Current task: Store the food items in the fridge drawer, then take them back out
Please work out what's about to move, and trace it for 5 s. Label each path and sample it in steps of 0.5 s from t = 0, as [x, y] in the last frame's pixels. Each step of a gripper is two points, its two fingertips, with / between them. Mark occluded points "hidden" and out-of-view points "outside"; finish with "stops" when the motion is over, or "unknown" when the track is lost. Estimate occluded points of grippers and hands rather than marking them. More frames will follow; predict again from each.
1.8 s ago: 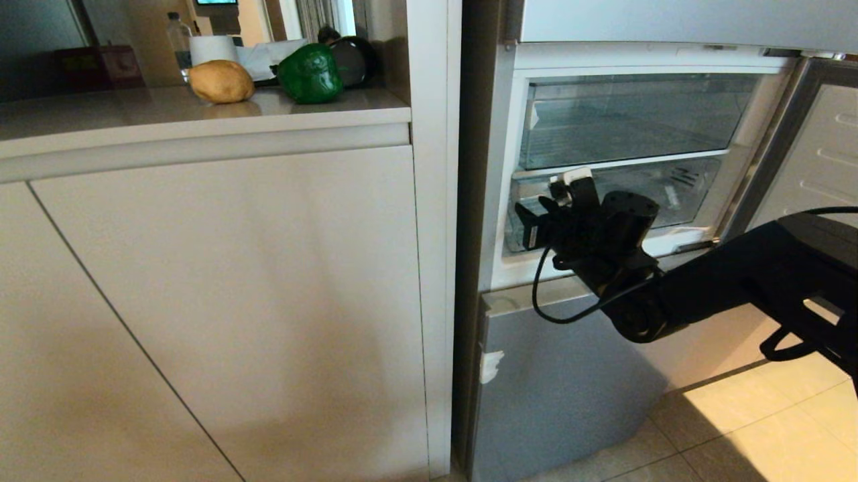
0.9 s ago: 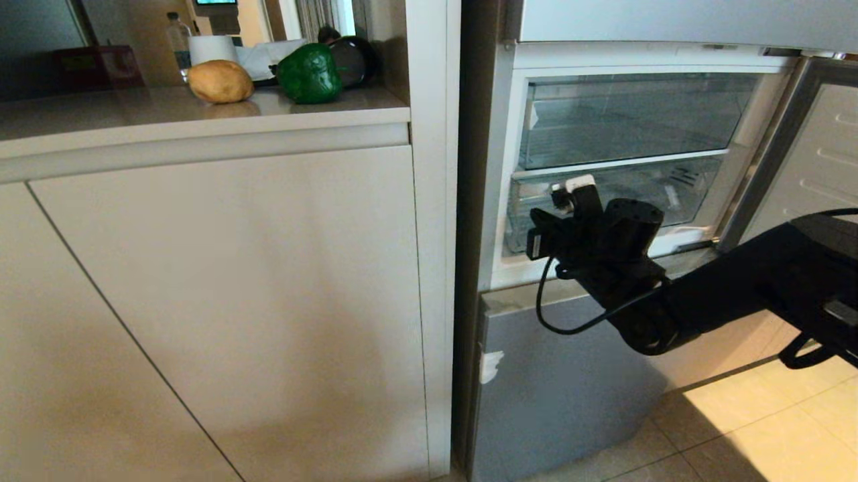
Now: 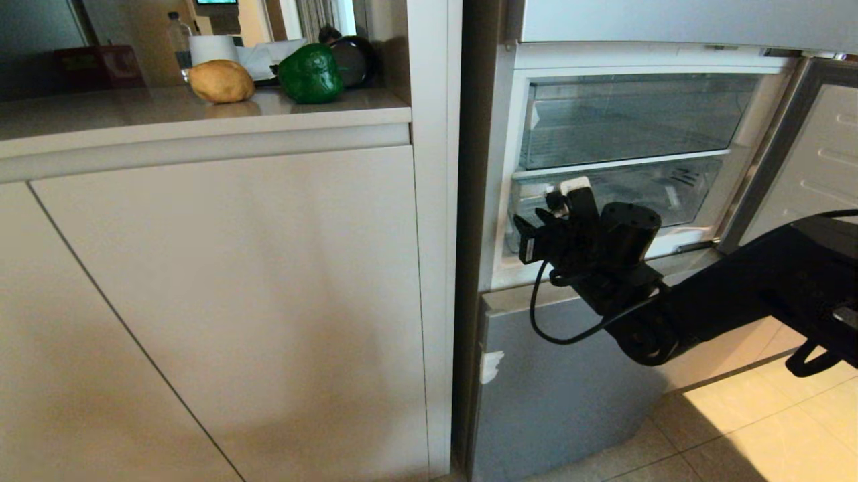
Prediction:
clear plastic fridge drawer: [610, 202] [610, 202] [610, 202] [610, 202] [610, 203] [613, 205] [615, 207] [620, 211] [629, 217] [638, 223] [646, 229]
robot's right gripper: [520, 211]/[541, 206] [511, 210]/[552, 199] [504, 206]/[551, 194] [523, 200]/[529, 199] [525, 199]/[527, 198] [522, 206]/[523, 206] [515, 211]/[517, 211] [518, 218]/[520, 218] [532, 228]/[534, 228] [542, 241]/[544, 240] [535, 260]/[560, 250]

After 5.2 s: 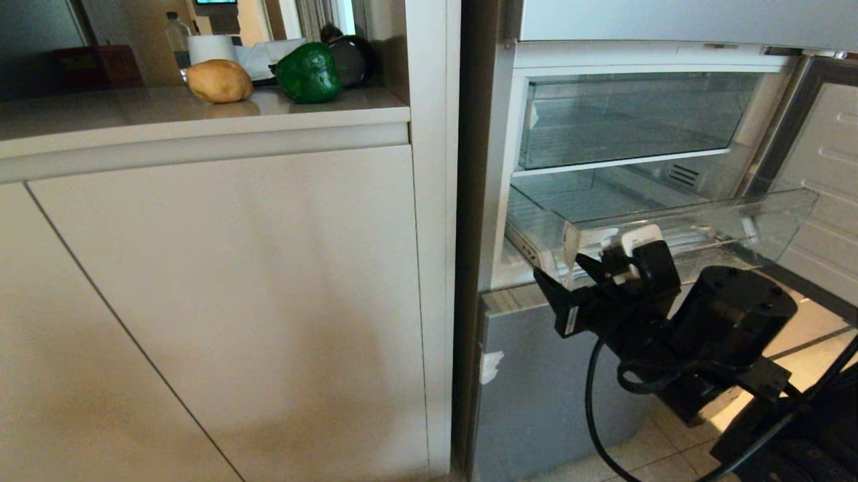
clear plastic fridge drawer: [649, 232] [653, 234] [653, 234] [653, 234] [653, 234] [653, 234] [654, 235] [661, 241] [674, 253] [677, 256] [679, 258]
robot's right gripper: [533, 268]/[572, 253] [545, 282]/[607, 262] [568, 273]/[644, 253] [653, 188]/[700, 179] [691, 162]/[693, 162] [662, 179]/[663, 179] [648, 192]/[649, 192] [660, 219]/[662, 219] [701, 233]/[703, 233] [698, 230]/[700, 230] [687, 242]/[689, 242]

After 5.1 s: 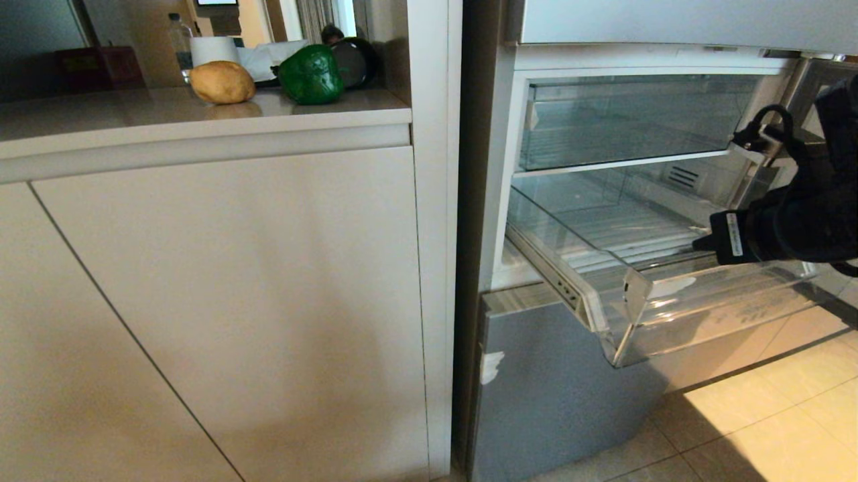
clear plastic fridge drawer: [680, 258] [679, 258] [679, 257] [678, 258] [674, 268] [669, 278] [661, 294] [648, 322] [642, 339] [638, 349] [637, 354]
green bell pepper: [310, 74] [310, 75] [311, 76] [311, 79] [314, 93] [317, 107] [322, 132] [330, 173] [336, 197] [339, 213] [340, 221]
robot's right gripper: [696, 245]/[698, 245] [708, 200]/[709, 200] outside outside outside outside stops

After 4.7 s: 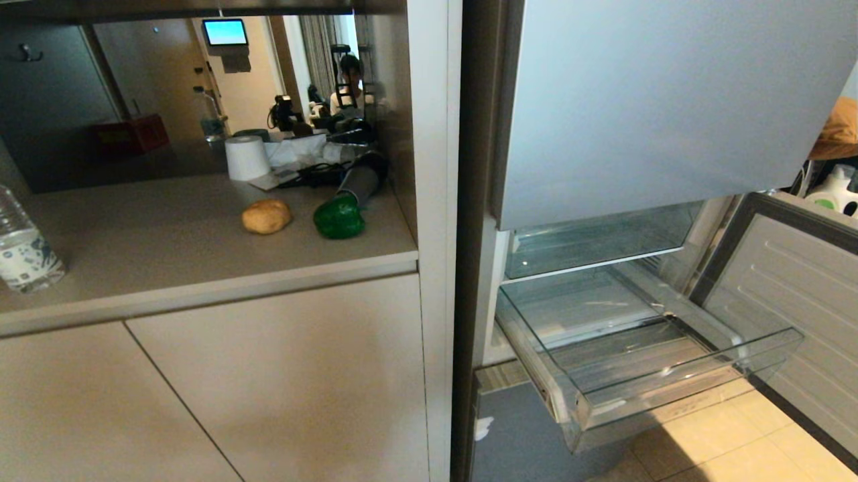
clear plastic fridge drawer: [637, 352] [637, 355] [646, 357] [712, 387] [751, 404] stops
green bell pepper: [339, 218] [341, 222] [350, 221] [418, 216] [459, 213] stops
robot's right gripper: outside outside outside outside outside outside [743, 370]/[743, 369] [561, 286]/[562, 285] [488, 208]/[489, 208] [482, 173]/[483, 172] [472, 161]/[479, 160]

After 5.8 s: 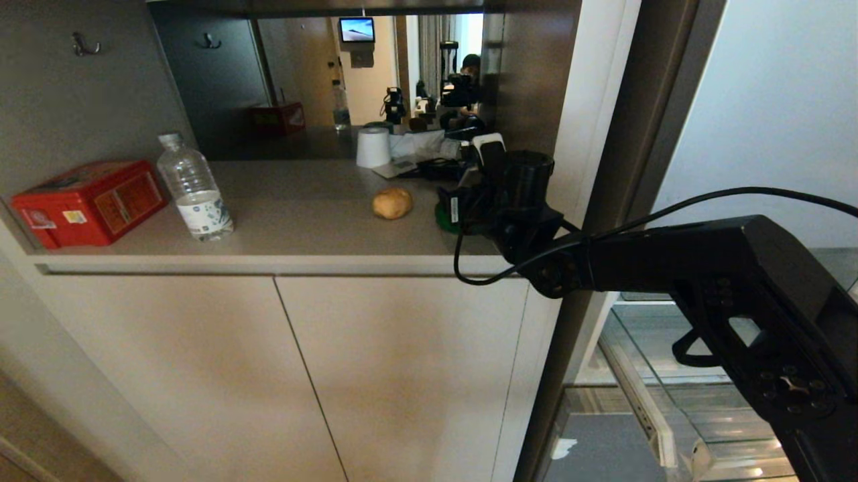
clear plastic fridge drawer: [751, 404] [751, 404] [751, 404] [751, 404] [751, 404] [751, 404] [751, 404] [751, 404] [751, 404] [751, 404] [762, 420]
green bell pepper: [459, 213] [458, 213] [457, 213] [452, 211] [445, 205] [442, 202] [442, 202] [442, 202] [442, 202] [442, 202] [440, 209]
robot's right gripper: [439, 183]/[484, 175] [435, 199]/[484, 188] [431, 216]/[481, 203] [442, 216]/[472, 208] [458, 198]/[459, 197] [464, 185]/[465, 185] [469, 175]/[470, 175] [435, 195]/[436, 194] [451, 248]/[452, 247] [666, 262]/[668, 261] [700, 279]/[701, 277]

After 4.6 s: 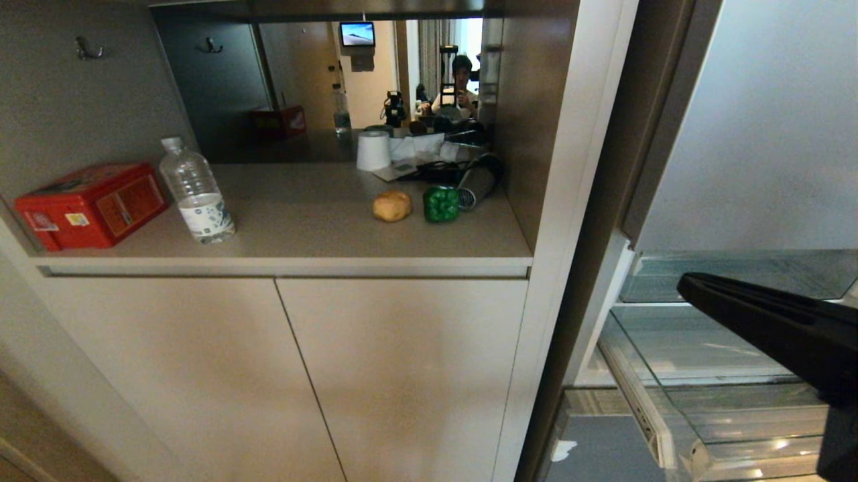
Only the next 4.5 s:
clear plastic fridge drawer: [751, 404] [764, 423] stops
robot's right gripper: [689, 276]/[691, 274] [686, 275]/[688, 273] [514, 222]/[516, 222] [440, 205]/[476, 197] [405, 195]/[455, 185] [406, 193]/[462, 185] [418, 189]/[475, 183] [405, 181]/[468, 173] [364, 290]/[443, 252] [463, 387]/[540, 318]

